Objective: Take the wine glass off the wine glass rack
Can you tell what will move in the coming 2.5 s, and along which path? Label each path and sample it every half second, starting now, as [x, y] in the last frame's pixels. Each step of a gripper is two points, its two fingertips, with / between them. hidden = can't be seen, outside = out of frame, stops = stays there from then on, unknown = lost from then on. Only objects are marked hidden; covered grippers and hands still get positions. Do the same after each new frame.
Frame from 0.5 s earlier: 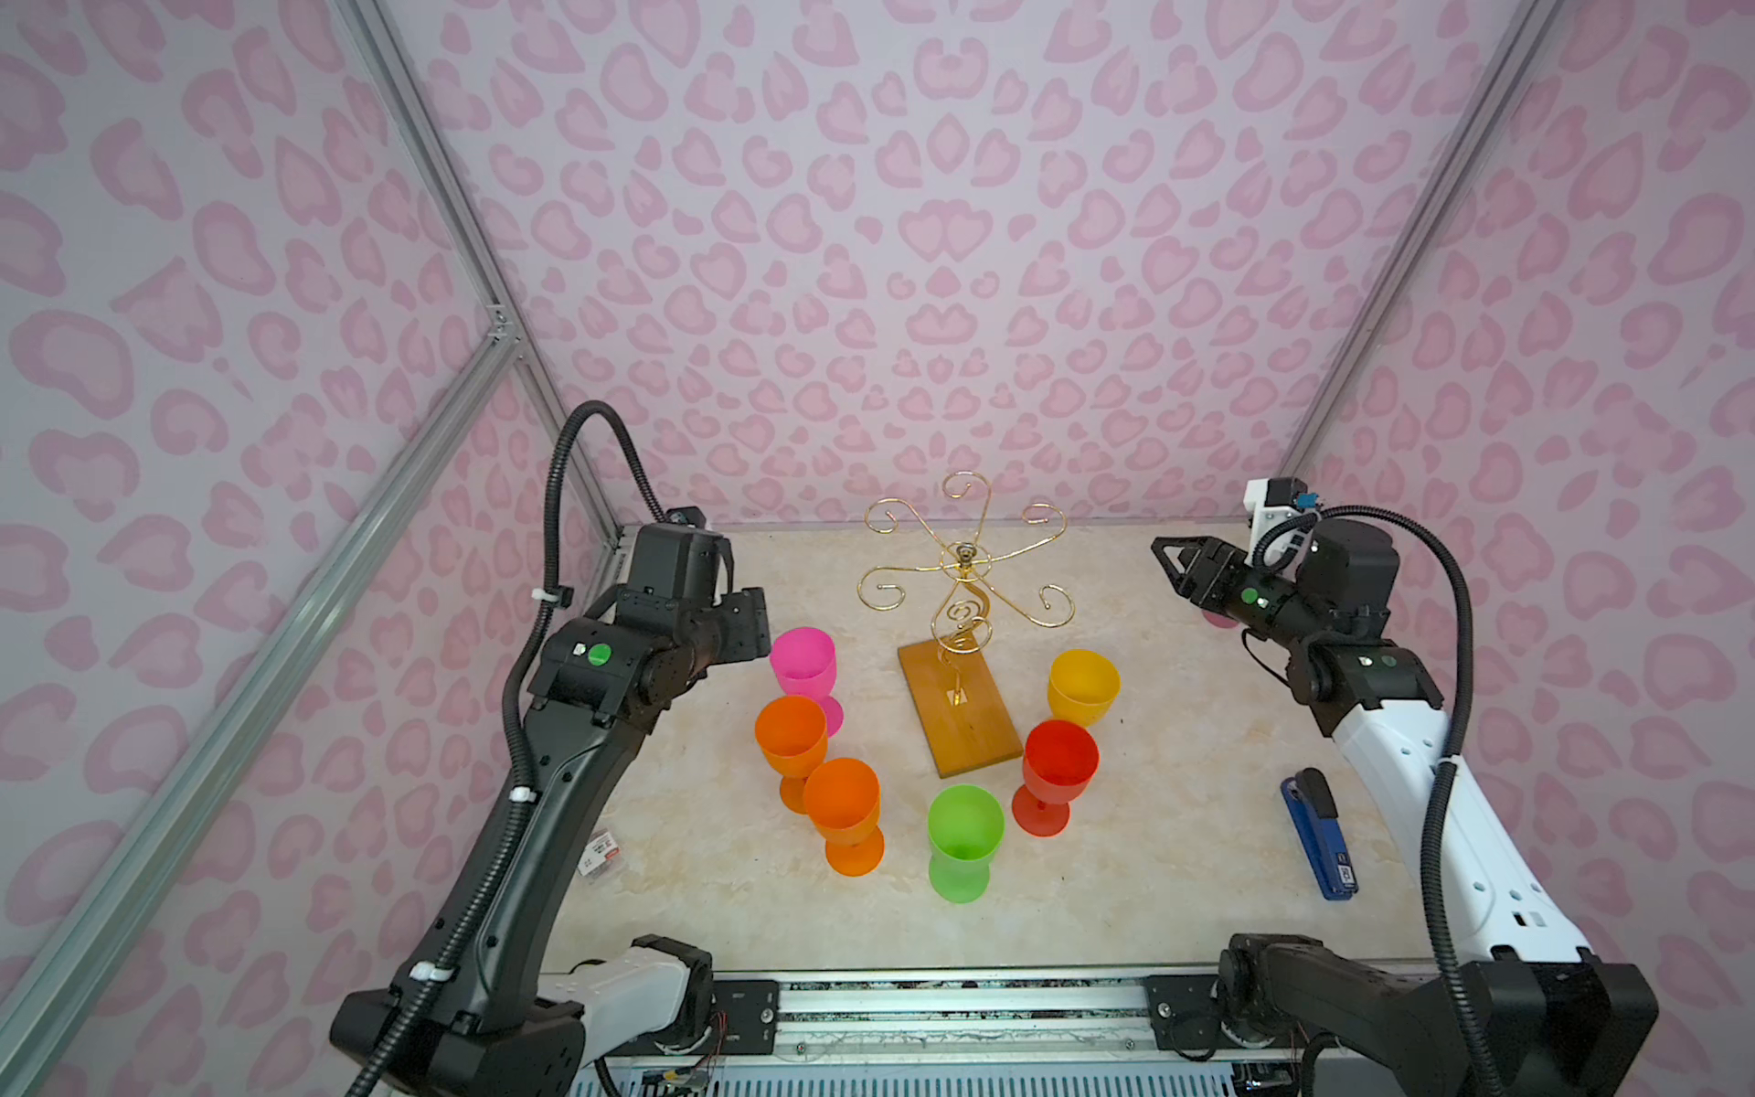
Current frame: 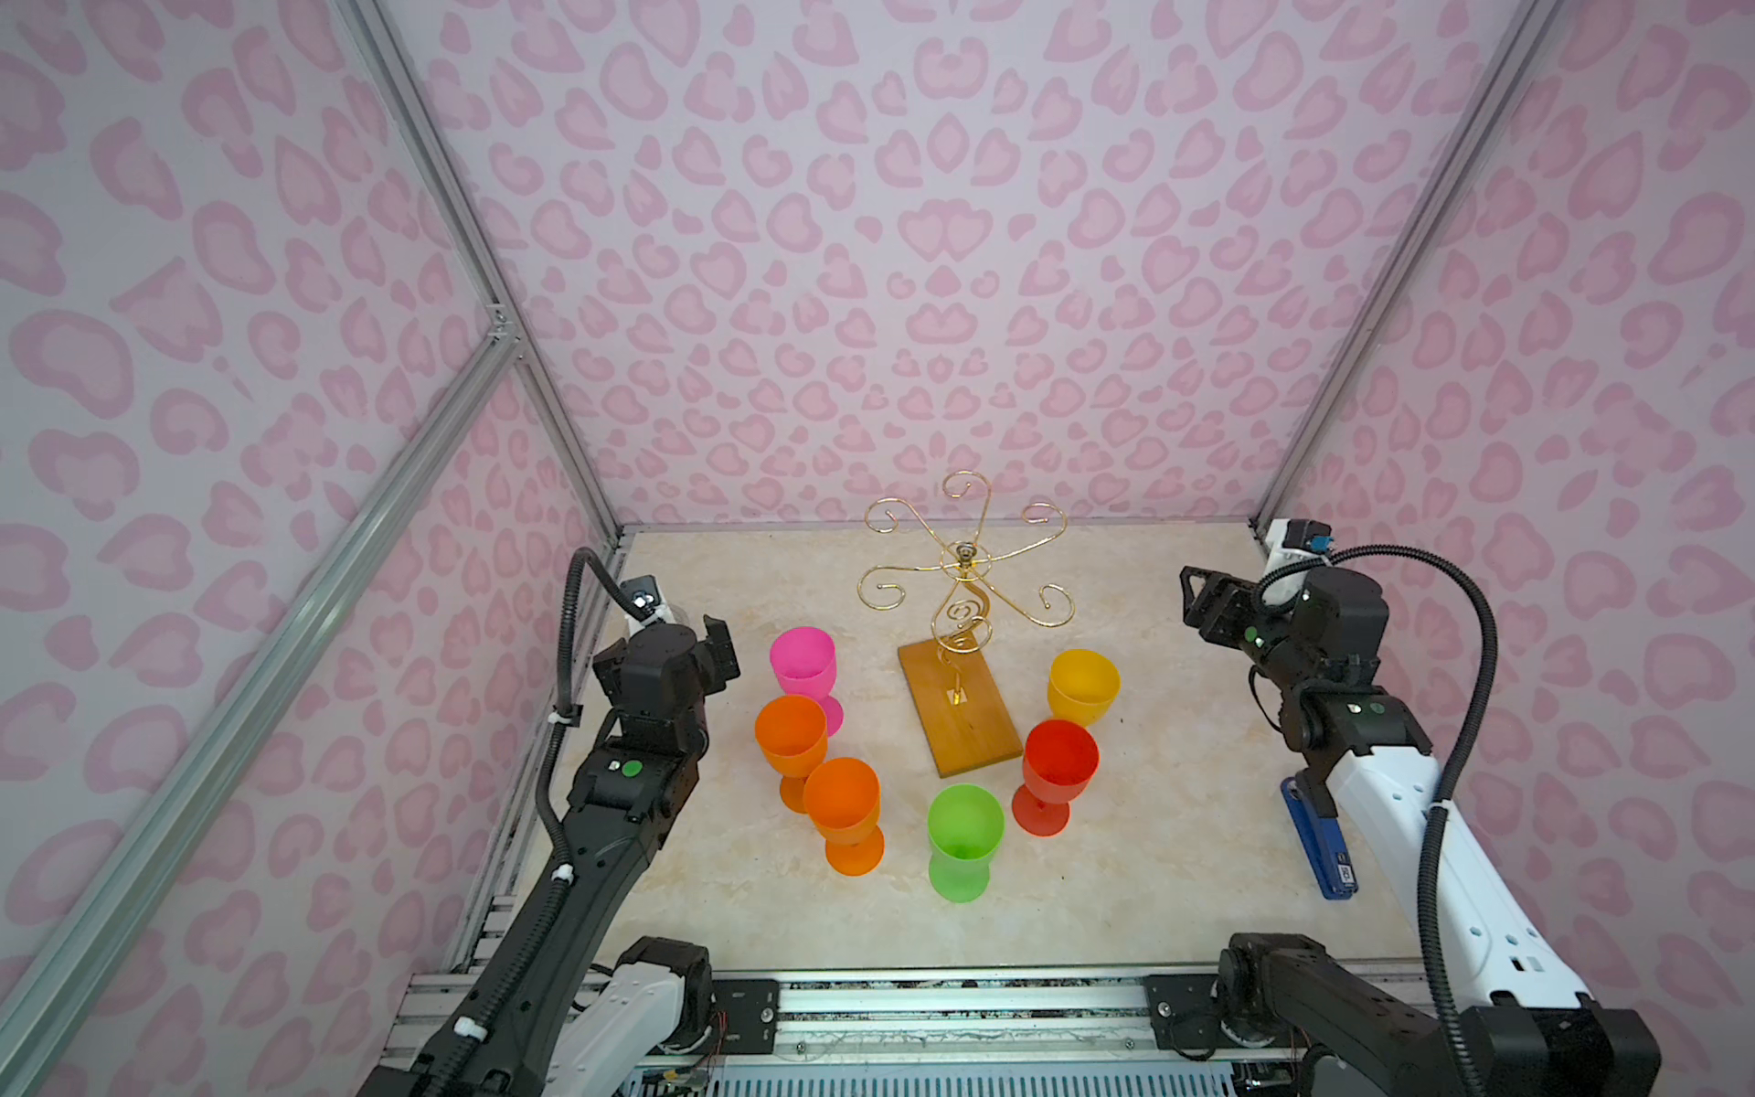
robot's left gripper: [625, 642]/[704, 620] [637, 670]/[710, 651] [652, 692]/[720, 676] stops
robot's right gripper: [1185, 572]/[1233, 585] [1189, 600]/[1252, 616] [1174, 639]/[1237, 652] [1160, 674]/[1226, 681] stops

